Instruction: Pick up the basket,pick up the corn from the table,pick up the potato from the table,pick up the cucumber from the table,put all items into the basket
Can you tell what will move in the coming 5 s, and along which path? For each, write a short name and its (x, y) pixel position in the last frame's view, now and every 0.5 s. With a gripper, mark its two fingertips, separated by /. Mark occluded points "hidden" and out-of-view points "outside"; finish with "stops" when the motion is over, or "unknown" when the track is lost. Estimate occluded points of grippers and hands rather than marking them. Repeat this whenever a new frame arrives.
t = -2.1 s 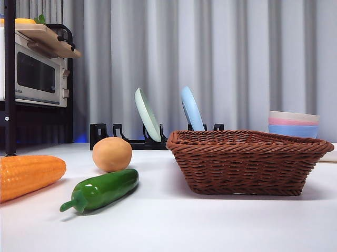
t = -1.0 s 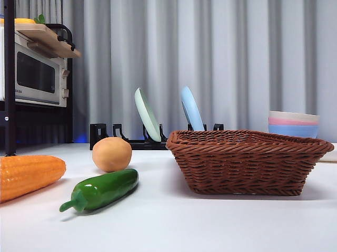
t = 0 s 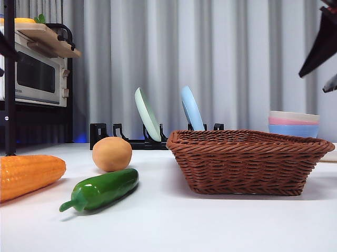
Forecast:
brown wicker basket: (250, 162) (250, 162) (250, 162) (253, 139) (257, 98) (256, 99) (233, 105) (214, 102) stops
tan potato: (112, 154) (112, 154) (112, 154) (112, 154) (112, 154) (113, 112) (153, 41) (200, 67) (200, 83) (201, 87) (202, 87)
left gripper: (18, 59)/(3, 74) (28, 49)/(0, 66) (31, 50)/(2, 67) (83, 81)/(50, 103) (131, 135)/(99, 146) (132, 114)/(96, 117) (177, 42)/(134, 49) (227, 61)/(180, 69) outside (45, 51)/(0, 45) (48, 119)/(2, 117)
right gripper: (300, 76)/(324, 91) (272, 97)/(304, 113) (263, 140)/(289, 143) (272, 113)/(280, 111) (280, 71)/(286, 69) (278, 73)/(285, 70) (253, 80)/(260, 78) (234, 78)/(241, 76) stops

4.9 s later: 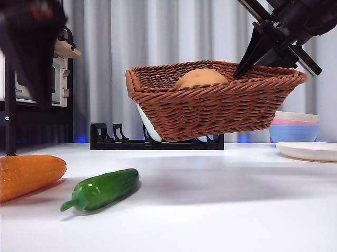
brown wicker basket: (214, 100) (215, 100) (215, 100) (213, 100) (207, 101) (199, 100) (200, 101) (228, 100) (246, 99) (249, 98) (250, 98)
tan potato: (202, 87) (202, 87) (202, 87) (200, 87) (195, 88) (186, 86) (194, 87) (220, 90) (237, 91) (240, 91) (241, 90)
orange corn cob: (22, 177) (22, 177) (25, 172) (65, 81) (128, 14) (149, 57) (156, 90) (189, 91) (209, 93) (212, 92) (212, 92)
green pepper-like cucumber: (103, 190) (103, 190) (103, 190) (103, 190) (103, 190) (103, 190) (103, 190) (103, 190) (103, 190) (103, 190) (97, 196)
left gripper: (46, 108)/(0, 105) (56, 162)/(8, 164) (44, 181)/(13, 172) (66, 71)/(39, 72) (152, 1)/(112, 16) (171, 51)/(133, 57) (179, 46)/(135, 74) (139, 31)/(90, 56) (131, 88)/(79, 99) (142, 183)/(91, 171) (121, 210)/(95, 195)
right gripper: (234, 77)/(241, 75) (234, 78)/(241, 76) (234, 78)/(241, 76) (233, 77)/(239, 75) (228, 77)/(235, 75) (219, 76)/(226, 74) (220, 76)/(227, 74) (248, 77)/(255, 75) (266, 78)/(273, 75) (269, 77)/(276, 75) (270, 77)/(277, 75)

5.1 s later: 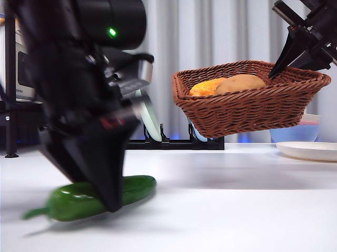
brown wicker basket: (250, 98) (243, 98) (219, 98) (199, 97) (198, 97) (194, 107) (180, 147) (176, 163) stops
tan potato: (241, 90) (234, 90) (211, 87) (192, 83) (192, 83) (189, 91) (176, 129) (174, 147) stops
orange corn cob: (212, 92) (205, 91) (178, 89) (155, 86) (155, 85) (152, 94) (147, 133) (146, 148) stops
green pepper-like cucumber: (96, 198) hidden hidden (134, 35) (136, 52) hidden hidden hidden hidden hidden hidden
left gripper: (114, 211)/(95, 197) outside outside (148, 38)/(127, 34) (154, 56)/(128, 55) (163, 54)/(125, 65) outside outside outside (57, 14)/(25, 11) (19, 43)/(0, 53)
right gripper: (270, 77)/(276, 75) (263, 77)/(270, 75) (239, 75)/(245, 73) (219, 73)/(226, 70) (220, 73)/(227, 71) (220, 81)/(227, 80) (218, 119)/(227, 119) (222, 121)/(245, 126) (245, 39)/(269, 56) (295, 7)/(304, 24) (325, 31)/(328, 36)

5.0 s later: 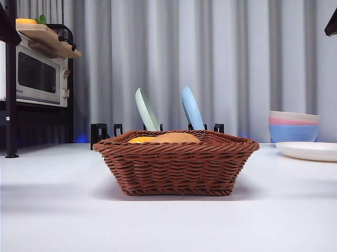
left gripper: (19, 43)/(0, 52) (19, 49)/(0, 60) outside outside outside outside outside outside outside outside outside

